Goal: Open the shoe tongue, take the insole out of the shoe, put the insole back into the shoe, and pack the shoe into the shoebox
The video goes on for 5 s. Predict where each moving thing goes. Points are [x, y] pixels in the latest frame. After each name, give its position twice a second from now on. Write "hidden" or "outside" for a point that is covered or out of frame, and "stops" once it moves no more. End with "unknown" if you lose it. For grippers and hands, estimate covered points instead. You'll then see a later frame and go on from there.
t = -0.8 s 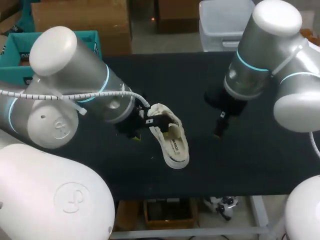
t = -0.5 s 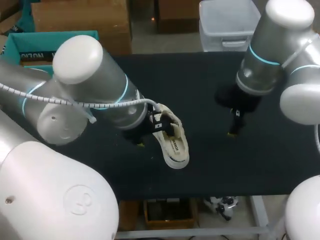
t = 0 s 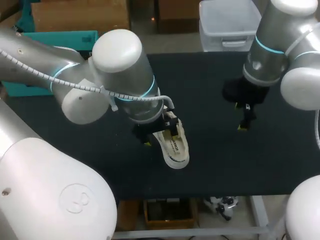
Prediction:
black and white canvas sneaker: [169, 136] [169, 136] [164, 130] [160, 125] [148, 106] [130, 78] [104, 55] [80, 41] [69, 42] [60, 47] [54, 52]
robot's left gripper: [160, 137] [162, 132] [161, 128] [156, 120] [142, 92] [122, 65] [96, 39] [72, 23] [48, 20] [42, 29] [45, 41]

